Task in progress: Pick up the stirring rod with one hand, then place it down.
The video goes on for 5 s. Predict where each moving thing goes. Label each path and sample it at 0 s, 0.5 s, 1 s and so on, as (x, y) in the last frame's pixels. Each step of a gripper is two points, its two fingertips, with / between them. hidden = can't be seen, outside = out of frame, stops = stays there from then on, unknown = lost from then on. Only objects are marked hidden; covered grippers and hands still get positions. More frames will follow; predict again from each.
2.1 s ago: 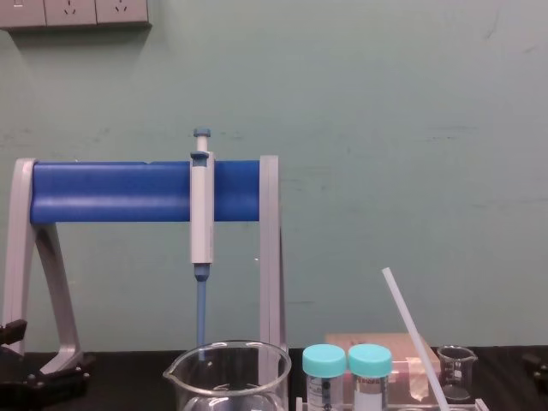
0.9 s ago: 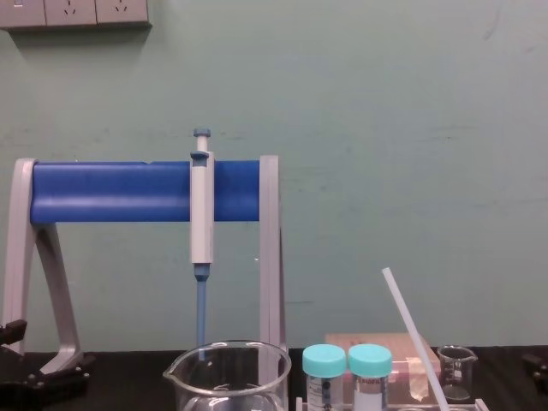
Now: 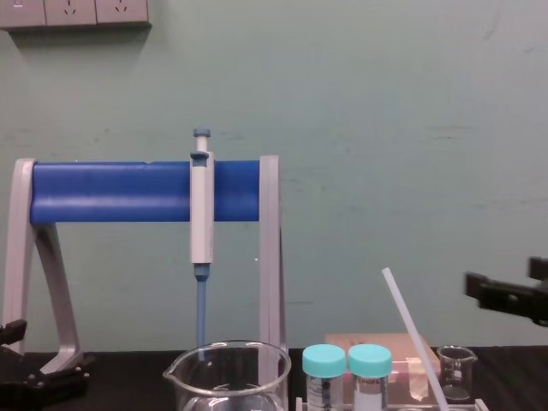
white plastic stirring rod: (435, 385) (435, 385) (435, 385) (435, 385) (435, 385) (435, 385) (436, 385) (437, 385) (437, 381) (451, 319) (470, 243)
right black gripper: (470, 284)/(533, 268) (389, 274)/(447, 259) (379, 286)/(438, 270) (371, 303)/(430, 288) (371, 323)/(430, 307) (373, 328)/(430, 311) (383, 325)/(422, 313) (398, 321)/(414, 316) (401, 315)/(414, 312) (422, 253)/(437, 251) (448, 177)/(466, 175)

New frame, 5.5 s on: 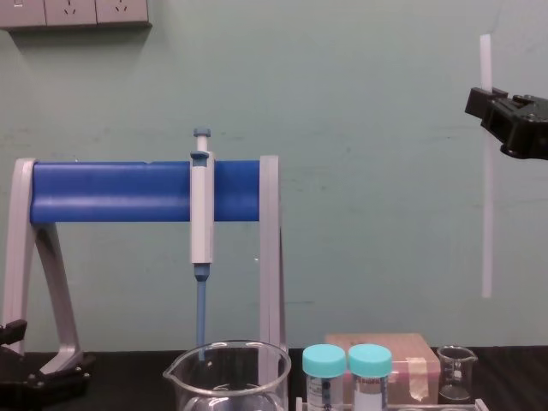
white plastic stirring rod: (488, 166) (488, 176) (488, 185) (486, 189) (483, 193) (481, 195) (480, 200) (479, 205) (463, 269) (454, 287) (448, 299)
right black gripper: (474, 101)/(495, 100) (473, 111)/(494, 110) (471, 120)/(493, 119) (468, 124)/(490, 122) (464, 128)/(485, 126) (462, 131)/(483, 128) (461, 135)/(482, 133) (461, 140)/(481, 137) (443, 203)/(461, 201) (435, 220)/(454, 217) (428, 230)/(446, 227)

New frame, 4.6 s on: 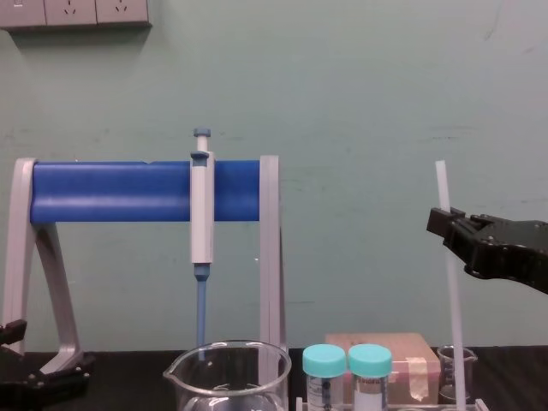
white plastic stirring rod: (453, 289) (446, 302) (444, 323) (441, 340) (439, 350) (441, 363) (443, 379) (440, 380) (435, 384) stops
right black gripper: (434, 221)/(453, 218) (426, 233)/(444, 230) (422, 253)/(439, 250) (418, 270)/(435, 267) (415, 281)/(432, 278) (414, 295)/(431, 291) (413, 311)/(429, 307) (407, 309)/(430, 303) (391, 310)/(433, 296) (406, 266)/(464, 252) (477, 305)/(533, 289)

